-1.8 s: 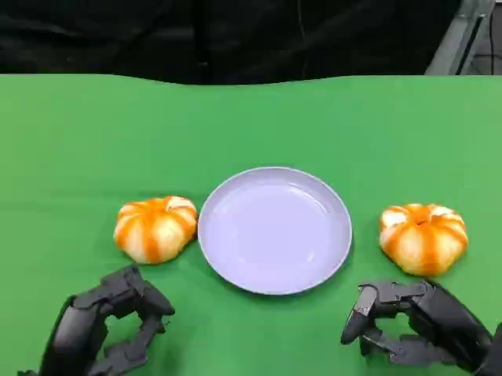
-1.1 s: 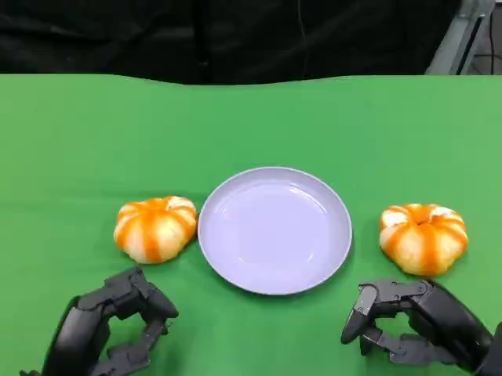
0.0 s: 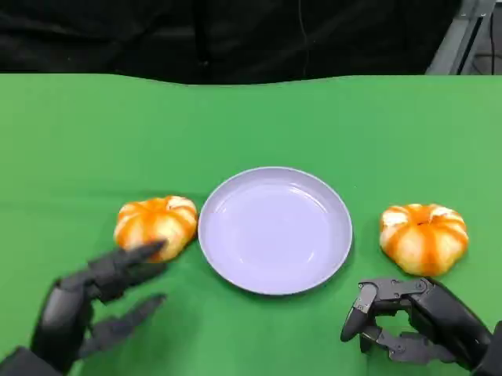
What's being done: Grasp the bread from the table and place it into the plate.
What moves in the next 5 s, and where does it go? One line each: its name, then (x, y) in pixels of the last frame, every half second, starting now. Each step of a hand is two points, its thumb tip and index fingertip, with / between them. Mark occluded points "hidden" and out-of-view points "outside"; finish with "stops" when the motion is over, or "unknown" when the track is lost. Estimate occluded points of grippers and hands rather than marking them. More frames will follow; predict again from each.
orange-striped bread bun: (156, 230) (156, 230) (156, 230) (156, 230) (156, 230) (157, 229) (159, 227) (160, 226) (159, 226) (159, 226) (167, 204)
left robot hand: (164, 297)/(166, 243) (149, 259)/(133, 179) (158, 246)/(151, 161) (165, 260)/(165, 179) (170, 272)/(177, 195) (171, 272)/(176, 202) (173, 266)/(175, 201) (165, 262)/(177, 203) (159, 256)/(178, 207) (158, 255)/(178, 208) (170, 237)/(186, 193)

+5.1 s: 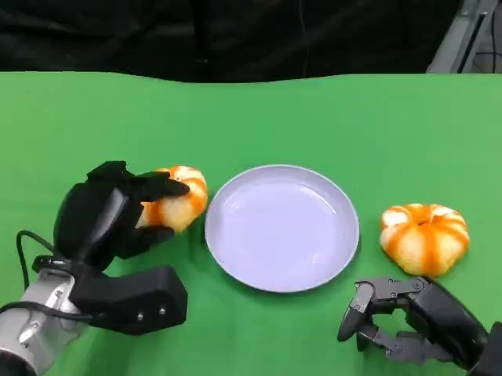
orange-striped bread bun: (169, 199) (169, 199) (182, 189) (214, 182) (239, 196) (263, 209) (276, 220) (273, 228) (269, 236) stops
left robot hand: (173, 233)/(188, 189) (173, 233)/(187, 191) (187, 225)/(202, 186) (218, 221)/(235, 182) (240, 232)/(260, 194) (262, 243)/(286, 206) (276, 249)/(301, 209) (278, 248)/(300, 195) (280, 247)/(298, 182) (279, 218)/(292, 144) (255, 183)/(261, 97)
right robot hand: (355, 324)/(340, 339) (355, 324)/(340, 339) (355, 325)/(339, 341) (353, 325)/(338, 340) (351, 325)/(335, 340) (349, 326)/(333, 341) (347, 327)/(330, 342) (345, 329)/(328, 345) (343, 331)/(327, 347) (342, 333)/(326, 349) (344, 335)/(328, 352)

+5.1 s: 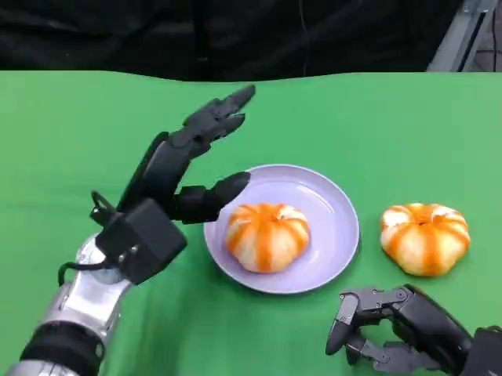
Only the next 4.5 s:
left robot hand: (249, 175)/(253, 87) (245, 175)/(249, 86) (186, 208)/(174, 122) (178, 223)/(165, 142) (171, 262)/(163, 184) (160, 299)/(153, 228) (164, 313)/(160, 252) (173, 321)/(172, 270) (156, 317)/(181, 325) (157, 322)/(180, 331)
right robot hand: (344, 335)/(329, 352) (344, 336)/(329, 354) (349, 338)/(333, 357) (349, 339)/(334, 358) (350, 337)/(335, 355) (353, 332)/(337, 348) (356, 331)/(340, 347) stops

